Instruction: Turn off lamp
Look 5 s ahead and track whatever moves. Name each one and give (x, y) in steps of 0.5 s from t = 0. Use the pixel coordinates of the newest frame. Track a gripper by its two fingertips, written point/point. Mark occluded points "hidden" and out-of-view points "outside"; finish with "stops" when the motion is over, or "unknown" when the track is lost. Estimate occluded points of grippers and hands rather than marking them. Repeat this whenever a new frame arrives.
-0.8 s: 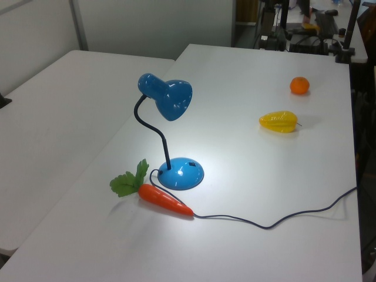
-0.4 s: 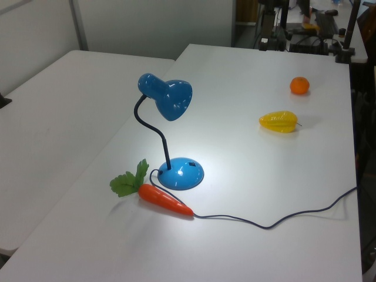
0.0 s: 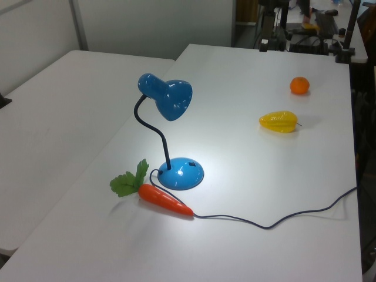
gripper: (264, 42)/(263, 51) (262, 43)/(261, 51) (259, 47)/(258, 53) (256, 54)/(256, 54) (255, 63)/(255, 63) (251, 77)/(251, 77) (237, 92)/(237, 92) (221, 121)/(221, 121) (207, 139)/(207, 139) (199, 149)/(199, 149) (195, 156)/(195, 157)

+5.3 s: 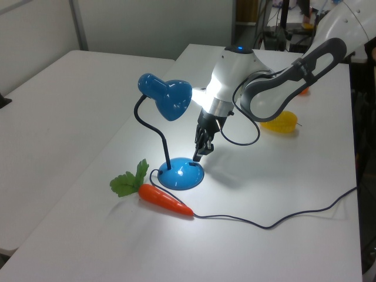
gripper: (196, 161)/(196, 161) (193, 165)/(193, 165) (193, 165)/(193, 166) (193, 165)/(193, 166) (197, 166)/(197, 166) (202, 164)/(202, 165) (227, 134)/(227, 135) (258, 89)/(262, 99) (271, 54)/(269, 63) (269, 43)/(265, 51) (263, 42)/(261, 51)

